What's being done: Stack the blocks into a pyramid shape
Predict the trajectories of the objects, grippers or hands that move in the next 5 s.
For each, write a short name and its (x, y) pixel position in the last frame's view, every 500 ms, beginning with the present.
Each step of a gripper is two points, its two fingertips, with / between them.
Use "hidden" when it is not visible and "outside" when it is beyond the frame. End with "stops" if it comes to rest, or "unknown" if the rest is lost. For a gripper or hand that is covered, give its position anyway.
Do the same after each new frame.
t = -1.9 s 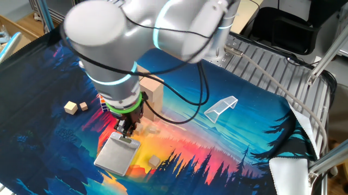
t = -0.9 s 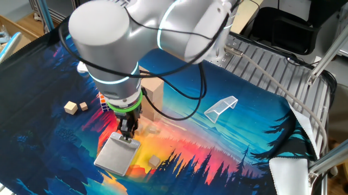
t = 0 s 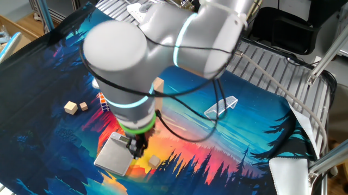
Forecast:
gripper: (142, 152)/(150, 136) (149, 167)/(163, 148) (151, 171)/(165, 151) (147, 170)/(162, 150) (152, 167)/(162, 152) (153, 166)/(160, 155) (153, 158)/(157, 151) (148, 144)/(152, 137) (143, 136)/(146, 130) (140, 134)/(144, 127) (139, 133)/(143, 127)

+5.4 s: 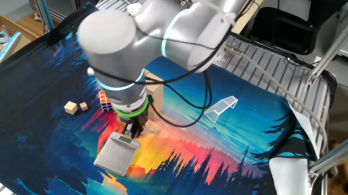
gripper: (140, 134)/(143, 127) (140, 134)/(143, 128) (139, 132)/(143, 126) (134, 131)/(138, 124) (132, 126)/(136, 120) stops

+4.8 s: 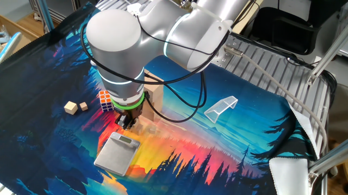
gripper: (132, 125)/(136, 118) (132, 125)/(136, 118) (131, 126)/(137, 117) (129, 125)/(135, 115) (121, 123)/(127, 113) (107, 118)/(112, 108) (95, 113)/(99, 102) (87, 111)/(90, 101) stops

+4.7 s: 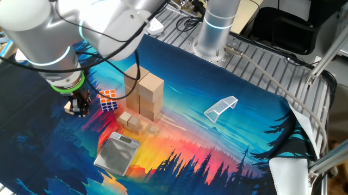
gripper: (88, 112)/(89, 102) (89, 112)/(88, 102) (89, 112)/(88, 102) (83, 111)/(82, 101) (66, 111)/(66, 101) (62, 109)/(65, 99) (62, 111)/(70, 97) (68, 110)/(77, 97) (67, 112)/(76, 99) (66, 115)/(75, 102) (68, 113)/(74, 103)

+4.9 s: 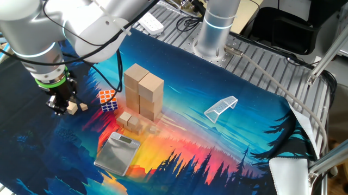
pale wooden cube: (71, 108) (73, 108) (81, 106) (85, 105) (93, 104) (92, 105) (92, 105) (91, 105) (91, 105) (91, 105) (93, 107)
gripper: (68, 113)/(74, 103) (72, 110)/(76, 104) (79, 107)/(83, 101) (84, 107)/(88, 101) (91, 106)/(95, 99) (90, 107)/(93, 100) (90, 107)/(93, 100) (90, 107)/(92, 100) (92, 106)/(92, 100) stops

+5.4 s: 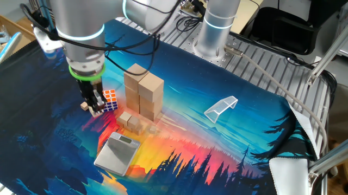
pale wooden cube: (96, 111) (104, 113) (116, 118) (122, 121) (128, 120) (128, 120) (128, 119) (126, 114) (127, 116) stops
gripper: (99, 114)/(96, 108) (109, 116)/(104, 110) (120, 120)/(115, 115) (127, 123)/(121, 118) (133, 121)/(127, 116) (132, 121)/(126, 116) (130, 117)/(124, 113) (130, 116)/(125, 111) (132, 118)/(126, 113) stops

